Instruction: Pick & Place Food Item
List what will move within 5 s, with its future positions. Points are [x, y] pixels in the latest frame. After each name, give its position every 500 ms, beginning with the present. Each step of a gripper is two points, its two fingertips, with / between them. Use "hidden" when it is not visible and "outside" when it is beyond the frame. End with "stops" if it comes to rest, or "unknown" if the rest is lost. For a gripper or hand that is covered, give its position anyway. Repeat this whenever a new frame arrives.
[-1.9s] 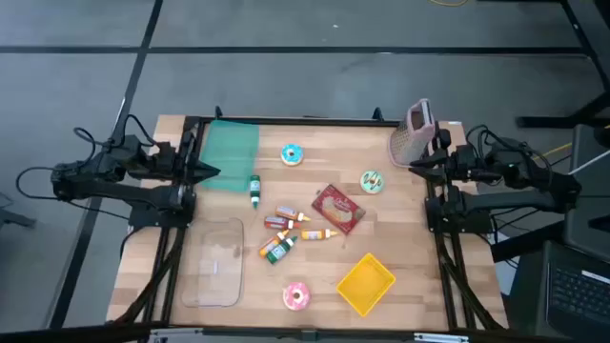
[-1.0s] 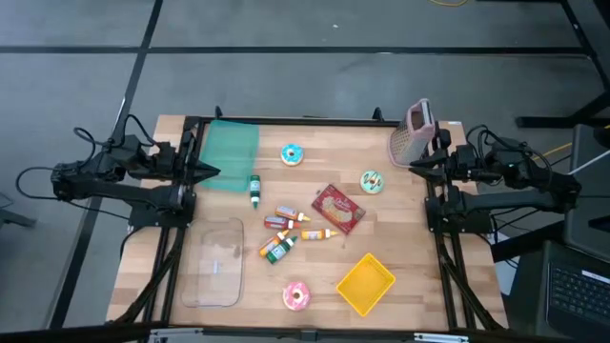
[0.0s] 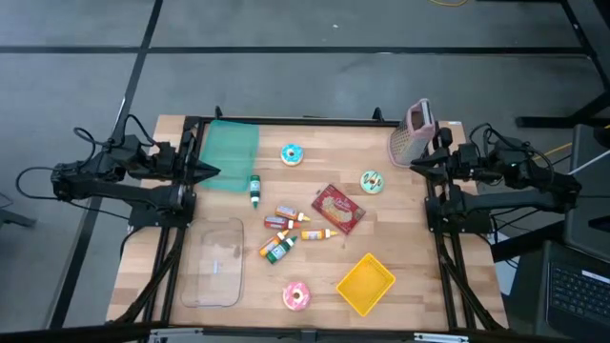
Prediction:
robot's left gripper: [222, 171]/[222, 172] [220, 152]/[220, 152] [215, 132]/[215, 133] [217, 134]/[218, 134] [232, 141]/[232, 142] [231, 135]/[237, 146] [236, 151]/[242, 162] [248, 161]/[253, 173] stops
robot's right gripper: [409, 167]/[409, 163] [409, 161]/[408, 156] [368, 148]/[370, 144] [359, 139]/[361, 135] [359, 138]/[361, 133] [359, 140]/[368, 127] [368, 169]/[376, 158] [367, 188]/[374, 177] [367, 187]/[373, 177] [369, 191]/[375, 182] [359, 176]/[359, 176]

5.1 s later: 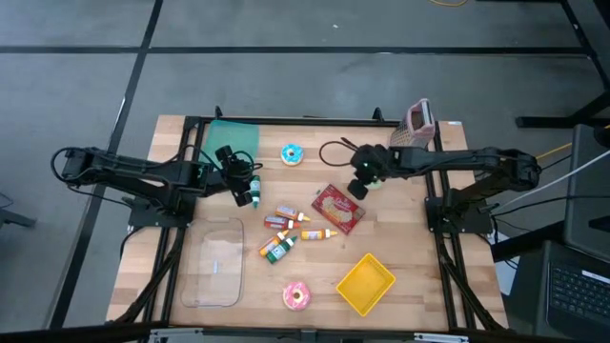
light green striped donut: [372, 181] [372, 181] [372, 180] [372, 177] [353, 166] [335, 205] [356, 255] [366, 267] [367, 274] [359, 271] [358, 272]
yellow plastic basket: [366, 284] [366, 284] [366, 284] [366, 284] [366, 284] [366, 284] [366, 284] [366, 284] [365, 284] [357, 273] [357, 274]
robot's right gripper: [355, 174]/[355, 174] [364, 189]/[370, 179] [369, 188]/[375, 180] [372, 183]/[373, 182] [352, 174]/[352, 174] [343, 215]/[343, 214] [361, 261]/[362, 261] [370, 274]/[370, 274] [370, 281]/[370, 281] [362, 278]/[363, 274] [355, 291]/[358, 275]

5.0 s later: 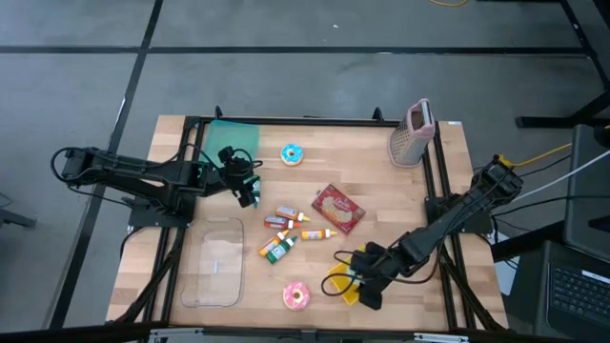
pink frosted donut: [296, 295] [296, 295] [296, 295] [296, 295] [296, 295] [296, 295] [293, 288] [299, 259] [335, 263] [352, 267] [355, 269]
robot's right gripper: [355, 291]/[358, 275] [318, 245]/[321, 231] [296, 275]/[297, 263] [291, 284]/[294, 273] [293, 291]/[297, 281] [298, 292]/[302, 282] [297, 280]/[297, 279] [294, 256]/[294, 256] [344, 262]/[344, 261] [361, 269]/[362, 268] [360, 270]/[360, 269]

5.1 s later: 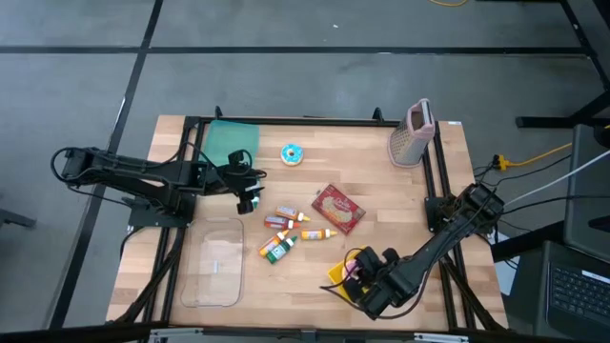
robot's left gripper: [262, 175]/[265, 187] [262, 175]/[265, 188] [264, 176]/[266, 188] [266, 175]/[268, 187] [265, 163]/[268, 176] [250, 143]/[254, 154] stops
robot's right gripper: [361, 269]/[361, 269] [358, 271]/[363, 266] [358, 271]/[372, 260] [344, 230]/[360, 220] [318, 165]/[330, 157] [299, 136]/[309, 129] [297, 146]/[307, 140] [291, 149]/[301, 143] [294, 154]/[305, 149] [290, 148]/[301, 144] [300, 147]/[308, 141]

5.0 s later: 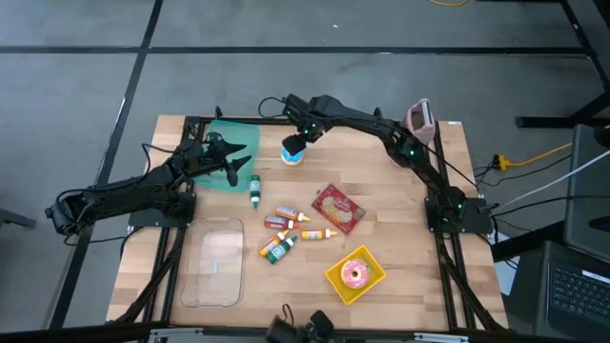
robot's left gripper: [247, 147]/[252, 156] [247, 146]/[252, 156] [247, 147]/[252, 156] [247, 148]/[252, 158] [253, 151]/[257, 161] [269, 146]/[272, 156] [288, 146]/[291, 155] [286, 139]/[291, 148] [288, 145]/[288, 146] [293, 144]/[293, 144] [285, 153]/[285, 153]
robot's right gripper: [300, 147]/[308, 141] [299, 149]/[307, 144] [284, 163]/[290, 155] [282, 168]/[287, 160] [281, 167]/[287, 159] [287, 124]/[295, 114] [292, 132]/[300, 121] [292, 136]/[300, 124] [292, 137]/[300, 125] [295, 141]/[302, 129] [305, 170]/[309, 157]

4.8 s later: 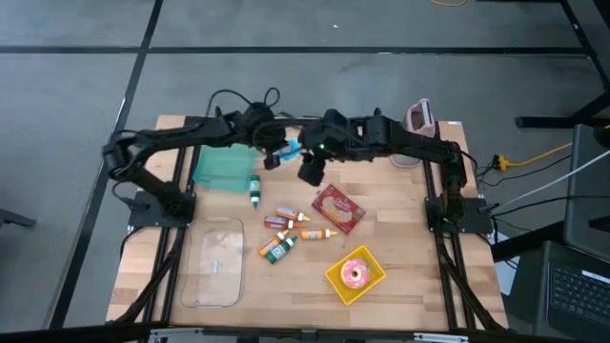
blue frosted donut: [290, 150] [278, 165] [276, 175] [277, 172] [279, 165] [279, 162] [279, 163] [280, 163] [288, 151] [307, 175] [328, 208]
robot's left gripper: [288, 145]/[288, 145] [279, 160]/[279, 160] [279, 174]/[279, 174] [279, 162]/[279, 162] [275, 157]/[275, 157] [277, 157]/[277, 157] [280, 161]/[280, 161] [279, 160]/[279, 161] [276, 162]/[277, 170] [262, 159]/[264, 169] [257, 168]/[258, 177]
robot's right gripper: [303, 154]/[309, 142] [305, 174]/[308, 161] [291, 182]/[294, 169] [285, 180]/[293, 169] [286, 174]/[295, 163] [280, 167]/[288, 156] [282, 161]/[286, 156] [283, 161]/[284, 160] [292, 152]/[292, 151] [321, 132]/[322, 132] [362, 174]/[363, 173]

